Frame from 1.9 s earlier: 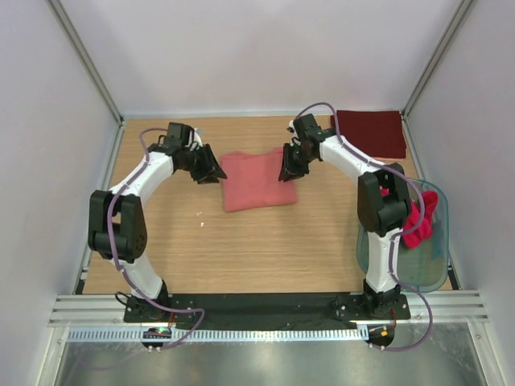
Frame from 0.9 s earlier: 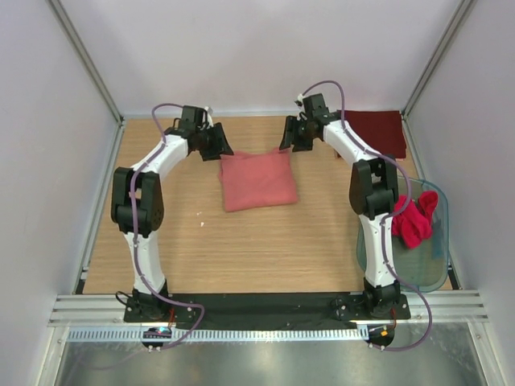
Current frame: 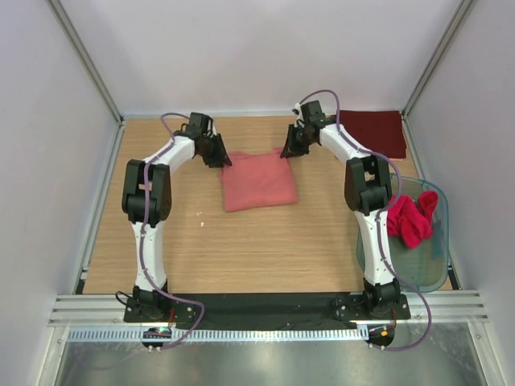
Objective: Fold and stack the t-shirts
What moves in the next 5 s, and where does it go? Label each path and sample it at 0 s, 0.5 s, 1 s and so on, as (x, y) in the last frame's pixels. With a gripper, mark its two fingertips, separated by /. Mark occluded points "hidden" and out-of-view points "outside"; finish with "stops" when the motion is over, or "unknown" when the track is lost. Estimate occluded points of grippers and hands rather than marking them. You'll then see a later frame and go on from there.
folded salmon-pink t-shirt: (257, 180) (257, 178) (255, 170) (253, 164) (254, 154) (250, 148) (248, 146) (248, 147) (249, 150) (264, 198) (272, 215)
robot's left gripper: (227, 165)/(231, 164) (227, 153)/(227, 153) (229, 143)/(229, 143) (228, 136)/(228, 136) (226, 129)/(226, 129) (219, 130)/(220, 130) (202, 130)/(215, 122) (204, 140)/(216, 133) (205, 172)/(217, 166) (199, 185)/(212, 180) (239, 207)/(248, 205)
robot's right gripper: (281, 157)/(283, 157) (283, 149)/(283, 149) (279, 139)/(279, 139) (278, 138)/(278, 138) (278, 125)/(278, 125) (270, 126)/(271, 127) (272, 127)/(284, 132) (273, 144)/(287, 150) (275, 160)/(275, 161) (285, 218)/(286, 219) (307, 218)/(318, 221)

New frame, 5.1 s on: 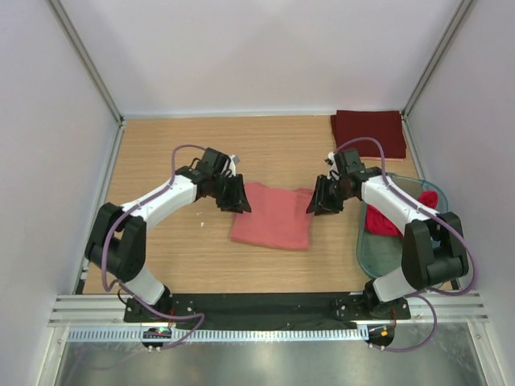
robot's left gripper: (244, 211)/(250, 209) (247, 222)/(250, 221) (247, 229)/(250, 228) (260, 200)/(264, 199) (238, 182)/(250, 179) (238, 177)/(247, 175) (262, 200)/(264, 199) (254, 197)/(261, 194) (251, 241)/(254, 240) (247, 233)/(256, 230) (228, 214)/(240, 211)
robot's right gripper: (308, 212)/(314, 214) (303, 197)/(303, 197) (304, 181)/(308, 182) (300, 182)/(307, 184) (304, 185)/(315, 188) (299, 186)/(310, 189) (287, 239)/(287, 239) (289, 225)/(289, 225) (300, 241)/(301, 242) (296, 206)/(305, 211) (290, 187)/(304, 190)

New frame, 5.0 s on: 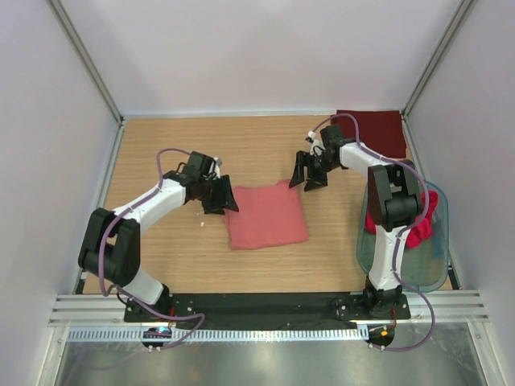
folded salmon-pink t-shirt: (266, 216) (265, 216) (265, 216) (265, 216) (265, 216) (264, 215) (262, 214) (262, 214) (262, 214) (264, 212) (286, 192)
robot's left gripper: (226, 213)/(238, 210) (221, 199)/(237, 195) (260, 191)/(278, 196) (290, 237)/(302, 255) (291, 230)/(298, 246) (294, 236)/(294, 236) (290, 222)/(290, 222) (288, 221)/(288, 221) (286, 220)/(286, 220) (280, 213)/(289, 224) (251, 212)/(269, 223)
robot's right gripper: (290, 187)/(304, 190) (293, 189)/(308, 193) (312, 181)/(331, 189) (333, 189)/(352, 199) (333, 188)/(353, 198) (329, 191)/(348, 203) (309, 189)/(322, 206) (289, 196)/(300, 212) (283, 194)/(291, 204) (283, 194)/(284, 195) (301, 170)/(302, 170)

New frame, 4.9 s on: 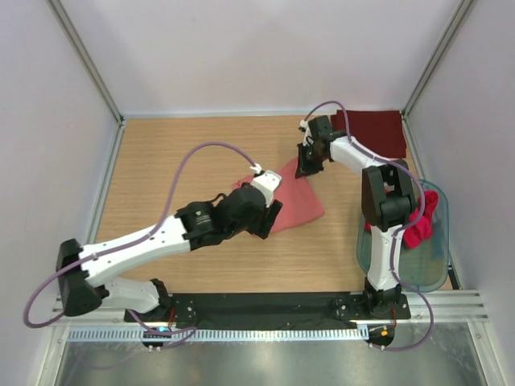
folded salmon-pink t-shirt: (282, 199) (326, 134) (337, 137) (322, 129) (312, 123) (337, 122) (348, 123) (350, 126) (355, 126) (359, 127) (365, 129)
robot's left gripper: (257, 211)/(274, 222) (233, 225)/(252, 235) (231, 224)/(250, 232) (231, 224)/(250, 232) (231, 224)/(250, 231) (233, 226)/(252, 233) (235, 229)/(254, 237) (240, 227)/(258, 236) (239, 227)/(258, 235) (240, 228)/(258, 236) (240, 232)/(258, 240)
robot's right gripper: (298, 176)/(299, 176) (328, 107)/(329, 107) (340, 112)/(340, 111) (323, 106)/(324, 106) (326, 100)/(326, 100) (351, 98)/(352, 98) (362, 99)/(363, 99) (363, 105)/(363, 105) (369, 103)/(370, 103) (374, 100)/(374, 100) (377, 103)/(377, 103)

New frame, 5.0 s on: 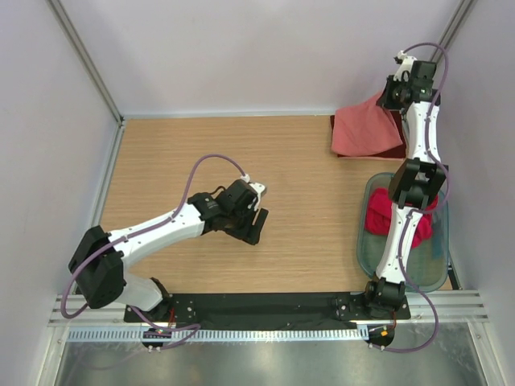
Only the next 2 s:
robot's left gripper: (240, 232)/(258, 240) (237, 235)/(255, 243) (235, 235)/(253, 243) (231, 227)/(252, 229) (231, 229)/(249, 223)
robot's right gripper: (377, 103)/(378, 103) (384, 112)/(385, 112) (391, 104)/(407, 106) (314, 93)/(337, 95) (278, 208)/(299, 208)

